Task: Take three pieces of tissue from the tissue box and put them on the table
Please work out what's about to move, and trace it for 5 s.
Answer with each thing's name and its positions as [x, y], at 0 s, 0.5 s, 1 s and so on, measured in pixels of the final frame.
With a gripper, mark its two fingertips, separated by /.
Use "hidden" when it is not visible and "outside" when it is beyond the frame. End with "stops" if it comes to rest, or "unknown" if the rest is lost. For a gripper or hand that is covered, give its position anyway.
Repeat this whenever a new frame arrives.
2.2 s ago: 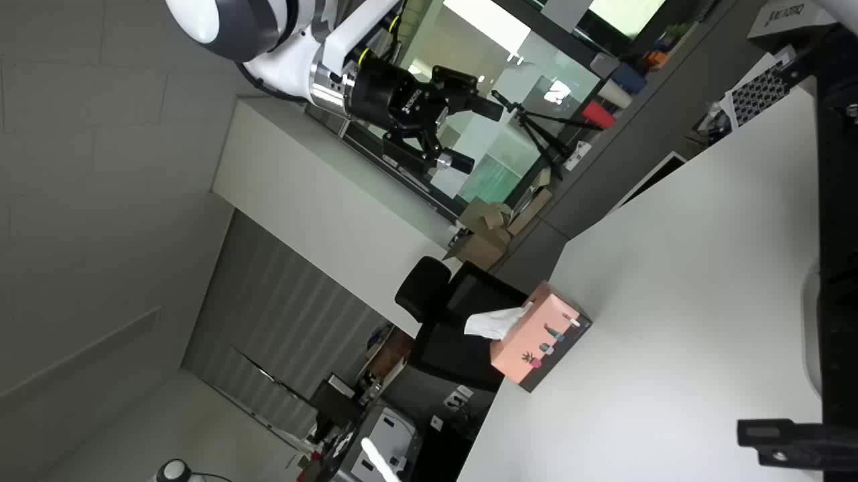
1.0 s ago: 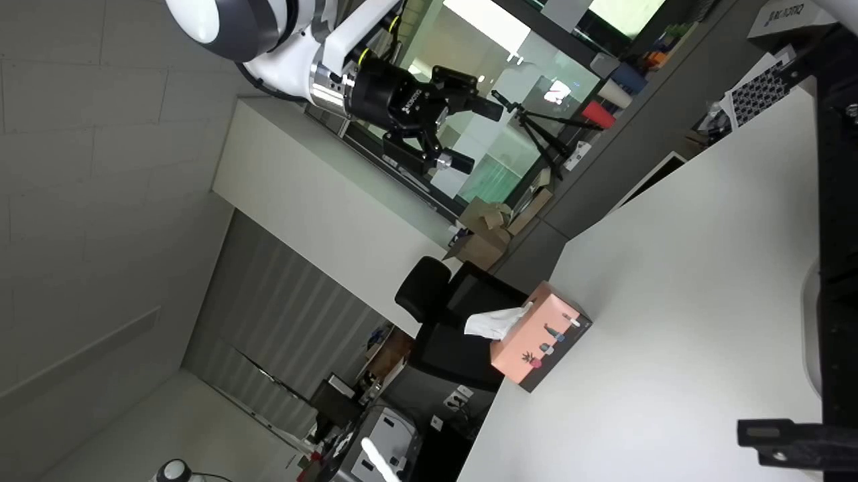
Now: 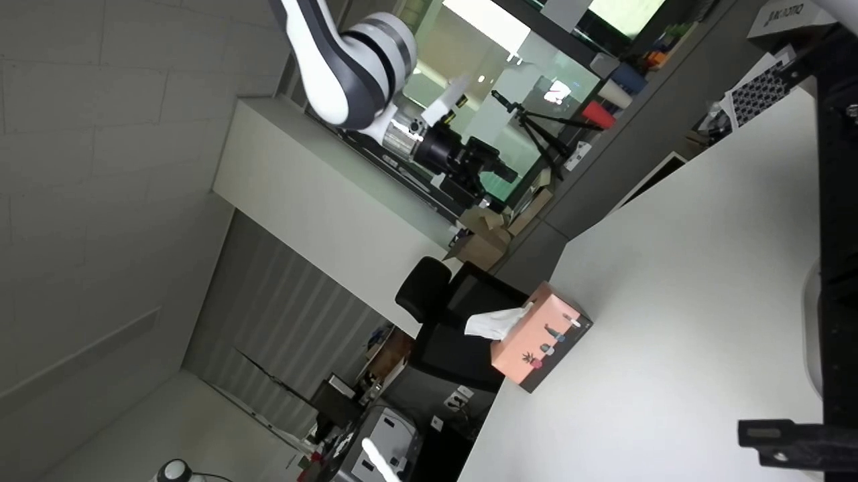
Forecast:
black two-finger gripper: [516, 177]/[501, 209] [516, 180]/[503, 212] [516, 184]/[504, 215] [505, 185]/[496, 216] [494, 199]/[488, 228] [483, 217]/[479, 243] [484, 245]/[478, 270] [488, 276]/[479, 300] [493, 301]/[485, 321] [497, 314]/[493, 325] [492, 319]/[490, 324]

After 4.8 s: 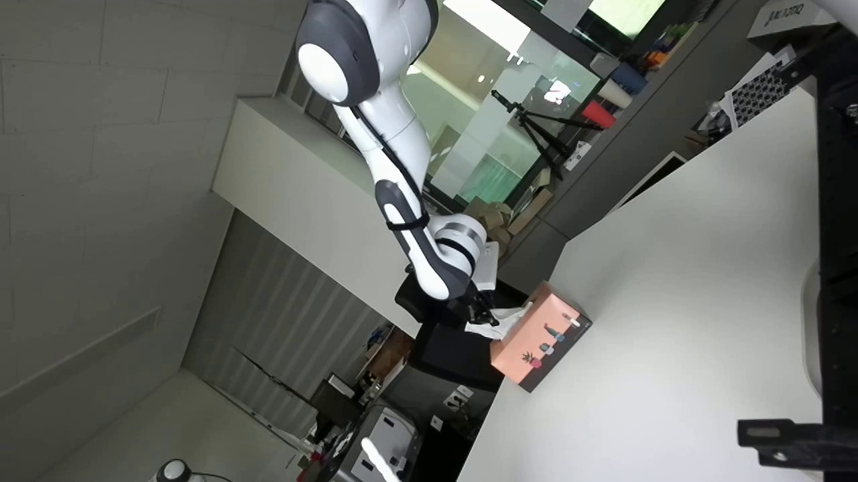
white tissue: [496, 323] [492, 322] [487, 322] [479, 329] [475, 357] [513, 357] [526, 348] [528, 349] [556, 364] [576, 395] [572, 419]
black two-finger gripper: [499, 320]/[496, 325] [483, 317]/[480, 322] [467, 314]/[464, 319] [451, 316]/[448, 320] [451, 330]/[447, 333] [487, 325]/[483, 328] [503, 319]/[497, 321] [505, 320]/[500, 322] [527, 337]/[521, 341] [558, 375]/[553, 379] [544, 400]/[539, 404]

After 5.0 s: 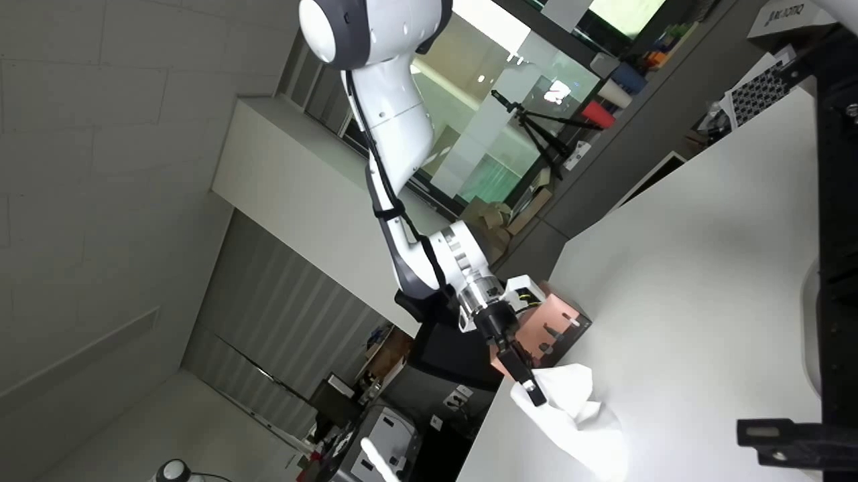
white tissue: [572, 419] [566, 431] [575, 444] [586, 462] stops
black two-finger gripper: [544, 400]/[539, 404] [544, 413]/[538, 419] [555, 416]/[543, 415] [551, 413]/[526, 398] [525, 369]/[503, 364] [512, 339]/[494, 334] [516, 327]/[498, 323] [520, 315]/[503, 313] [518, 311]/[504, 310] [516, 315]/[505, 311] [510, 318]/[507, 314]

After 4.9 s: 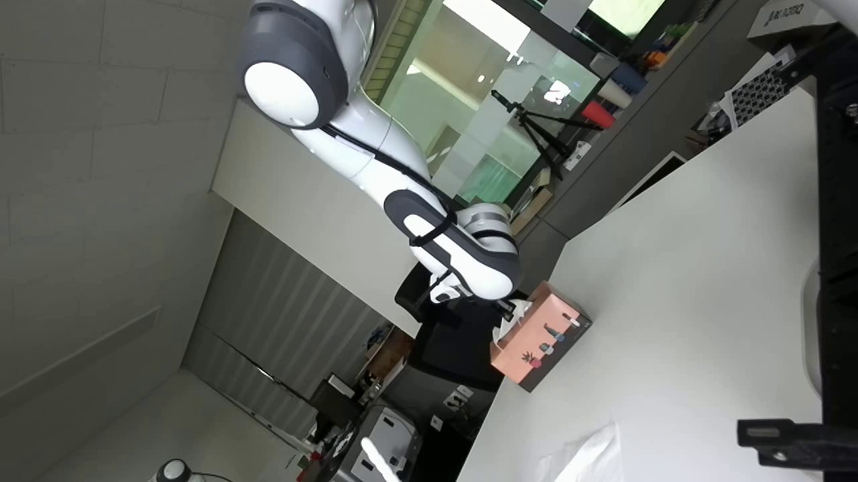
white tissue: [511, 317] [502, 324] [491, 327] [498, 350] [506, 374] [516, 385] [533, 353] [535, 343] [531, 338] [536, 346] [546, 367]
black two-finger gripper: [512, 317]/[508, 313] [497, 322]/[495, 316] [465, 327]/[465, 321] [462, 338]/[463, 333] [459, 350]/[461, 345] [460, 351]/[463, 347] [477, 317]/[479, 313] [486, 316]/[489, 312] [485, 317]/[488, 313] [488, 323]/[490, 319] [495, 341]/[498, 337]

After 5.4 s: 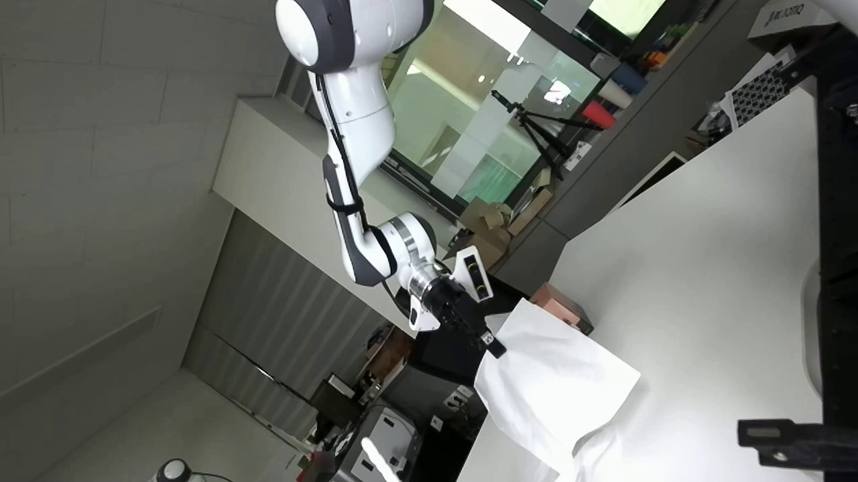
white tissue: [554, 384] [556, 389] [583, 398] [615, 415] [625, 443] [613, 456] [592, 449] [592, 442] stops
black two-finger gripper: [501, 355]/[504, 351] [497, 349]/[500, 345] [515, 359]/[518, 355] [542, 380]/[544, 376] [557, 422]/[559, 418] [552, 456]/[555, 451] [532, 460]/[529, 462] [509, 428]/[495, 435] [495, 390]/[481, 392] [496, 361]/[481, 358] [502, 340]/[487, 338]

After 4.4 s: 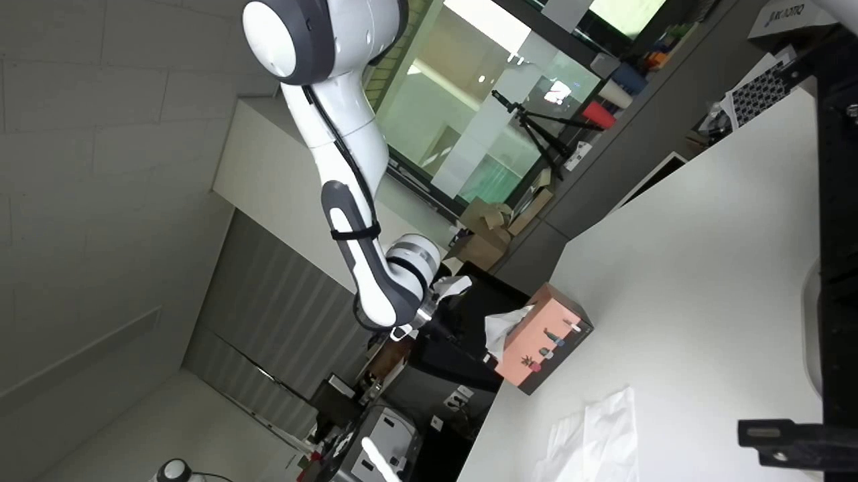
white tissue: [503, 328] [503, 328] [503, 328] [503, 328] [505, 329] [507, 329] [508, 331] [502, 333] [490, 348] [482, 357] [478, 353]
pink tissue box: [542, 339] [542, 339] [542, 339] [542, 339] [542, 339] [542, 339] [542, 339] [542, 341] [535, 359] [531, 377] [530, 390]
black two-finger gripper: [495, 366]/[480, 361] [501, 344]/[486, 342] [505, 329]/[491, 328] [503, 331]/[492, 328] [506, 334]/[499, 330] [509, 339]/[507, 333] [500, 341]/[501, 336] [484, 344]/[486, 340] [462, 360]/[465, 355] [446, 364]/[449, 359] [442, 344]/[444, 339]

